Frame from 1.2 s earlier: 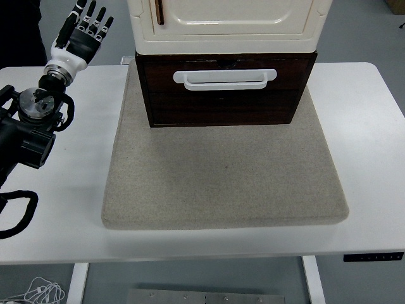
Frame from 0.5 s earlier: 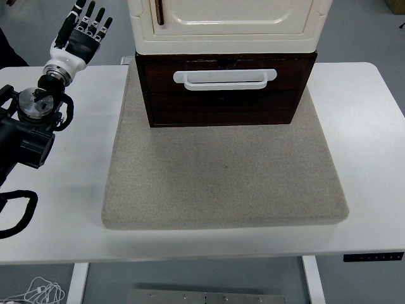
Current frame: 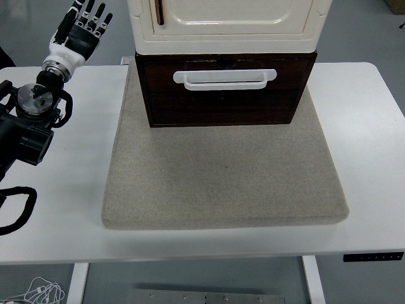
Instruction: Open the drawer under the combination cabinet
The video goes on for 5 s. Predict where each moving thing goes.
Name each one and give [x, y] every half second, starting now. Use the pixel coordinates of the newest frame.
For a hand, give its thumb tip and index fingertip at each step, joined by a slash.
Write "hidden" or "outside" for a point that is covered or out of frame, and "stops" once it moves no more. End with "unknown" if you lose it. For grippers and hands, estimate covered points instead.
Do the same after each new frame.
black and white robot hand: [72, 11]/[81, 0] outside outside outside outside [279, 93]/[298, 38] [255, 123]/[272, 72] [246, 115]/[258, 65] [238, 113]/[249, 66] [232, 116]/[244, 71] [227, 123]/[242, 81]

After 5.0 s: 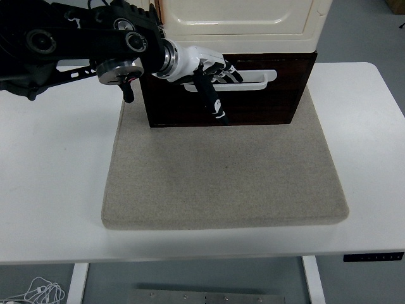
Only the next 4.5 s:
dark wooden drawer with white handle: [226, 77] [227, 80] [228, 85] [228, 89] [229, 92] stops
black and white robot hand: [227, 123]/[242, 81] [225, 129]/[246, 87] [227, 136]/[253, 96] [228, 143]/[261, 104] [229, 151]/[269, 114] [231, 161]/[279, 125] [311, 114]/[397, 52] outside outside outside

